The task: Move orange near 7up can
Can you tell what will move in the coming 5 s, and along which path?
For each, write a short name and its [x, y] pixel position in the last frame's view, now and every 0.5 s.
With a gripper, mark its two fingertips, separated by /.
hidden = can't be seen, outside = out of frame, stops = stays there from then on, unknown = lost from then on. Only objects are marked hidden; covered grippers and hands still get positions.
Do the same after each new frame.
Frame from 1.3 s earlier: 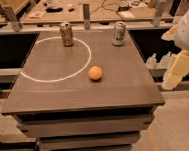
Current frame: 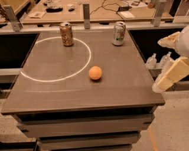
robot gripper: [154, 89]/[158, 42] [138, 94]/[146, 51] [122, 99]/[133, 59] [116, 101]/[127, 61] [109, 103]/[122, 63] [104, 101]/[117, 64] [99, 99]/[112, 65] [97, 94]/[110, 62] [94, 90]/[109, 61] [92, 88]/[108, 62] [92, 86]/[108, 62]

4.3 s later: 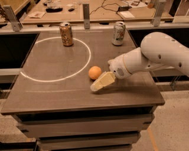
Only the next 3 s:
robot gripper: [92, 88]/[108, 62] [92, 87]/[108, 62] [92, 84]/[108, 62] [93, 82]/[107, 62] [91, 82]/[104, 60] [86, 83]/[101, 58] [82, 84]/[97, 55]

